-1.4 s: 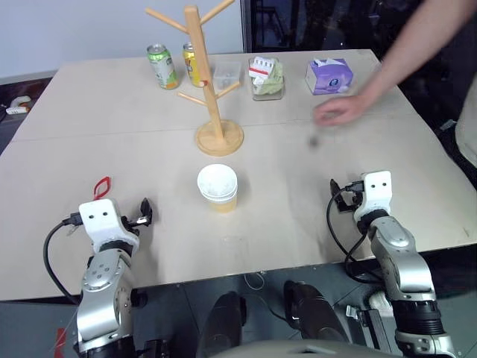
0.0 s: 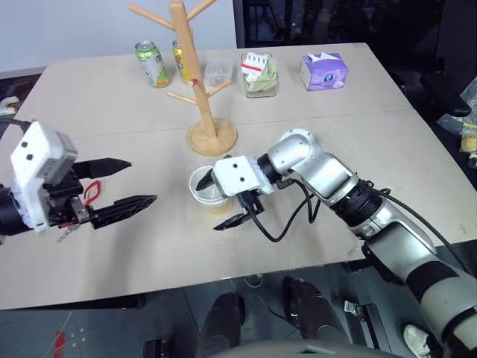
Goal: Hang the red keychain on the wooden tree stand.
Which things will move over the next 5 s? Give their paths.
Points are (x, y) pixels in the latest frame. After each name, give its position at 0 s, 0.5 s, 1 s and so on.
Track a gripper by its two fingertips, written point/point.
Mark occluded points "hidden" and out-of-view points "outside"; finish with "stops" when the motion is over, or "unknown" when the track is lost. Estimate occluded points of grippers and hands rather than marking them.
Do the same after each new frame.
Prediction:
stack of paper cups: (212, 190) (209, 188) (266, 146) (351, 111) (354, 110) (356, 110) (359, 110) (367, 115) stops
red keychain with key: (81, 209) (81, 209) (86, 207) hidden hidden hidden (81, 209) (90, 204) (90, 204) (102, 186) (178, 115)
left gripper: (132, 164)/(157, 197) (128, 157)/(156, 191) (166, 132)/(192, 170) (233, 111)/(254, 151) (235, 110)/(257, 149) (228, 100)/(252, 139) (95, 165)/(131, 175) (65, 196)/(101, 197) (95, 198)/(105, 200) (112, 175)/(116, 178) (172, 113)/(178, 117)
right gripper: (195, 189)/(213, 228) (203, 190)/(214, 213) (261, 152)/(263, 165) (344, 114)/(344, 124) (346, 111)/(345, 123) (348, 97)/(340, 116) (265, 133)/(256, 166) (215, 135)/(208, 177) (230, 139)/(219, 177) (245, 135)/(231, 171) (273, 112)/(247, 141)

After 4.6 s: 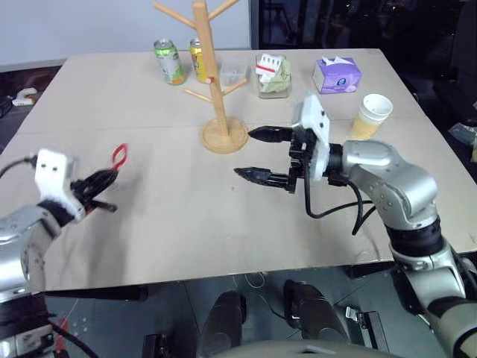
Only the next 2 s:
red keychain with key: (105, 182) (196, 98) (195, 99) (203, 99) (212, 95)
left gripper: (114, 169)/(118, 172) (187, 99)/(192, 104) (191, 98)/(196, 101) (174, 98)/(191, 109) (145, 98)/(180, 119)
right gripper: (247, 133)/(233, 170) (279, 107)/(250, 133) (280, 95)/(248, 121) (287, 98)/(257, 125) (294, 102)/(267, 132)

